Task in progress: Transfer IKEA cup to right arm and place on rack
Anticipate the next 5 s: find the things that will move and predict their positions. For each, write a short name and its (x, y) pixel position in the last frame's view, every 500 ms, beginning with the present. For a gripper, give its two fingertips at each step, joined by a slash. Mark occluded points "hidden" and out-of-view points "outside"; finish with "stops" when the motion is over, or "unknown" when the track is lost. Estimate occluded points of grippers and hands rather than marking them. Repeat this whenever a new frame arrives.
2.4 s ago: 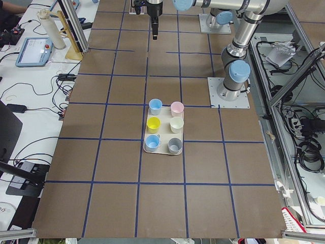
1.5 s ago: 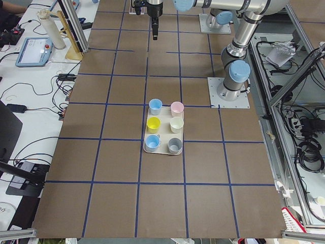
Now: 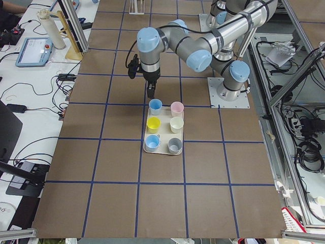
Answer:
light blue cup: (152, 143) (152, 143) (152, 143) (152, 143) (152, 143) (152, 143) (153, 142) (153, 140) (150, 120) (147, 98) (143, 59)
robot gripper: (150, 98)/(151, 93) (149, 118)/(150, 112) (148, 137)/(149, 130) (146, 157)/(148, 149) (147, 159)/(150, 150) (148, 160)/(151, 149) (149, 157)/(151, 148) (150, 154)/(151, 146) (145, 132)/(147, 125) (141, 108)/(143, 102) (140, 68)/(141, 62)

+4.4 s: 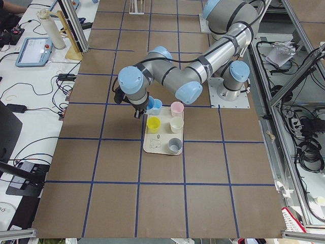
light blue cup: (147, 103) (144, 63) (144, 39) (144, 21) hidden hidden hidden hidden hidden hidden hidden
robot gripper: (141, 113)/(143, 107) (140, 73)/(141, 66) (142, 44)/(143, 39) (145, 21)/(145, 18) (149, 13)/(149, 12) (152, 6)/(153, 5) (155, 0)/(156, 0) outside outside outside outside

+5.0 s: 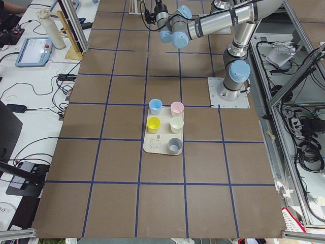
robot gripper: outside outside outside (153, 3)/(154, 3) (150, 14)/(151, 16) (151, 39)/(151, 36) (154, 58)/(152, 50) (152, 57)/(152, 51) (151, 54)/(151, 49) (151, 48)/(151, 44) (151, 43)/(151, 38)

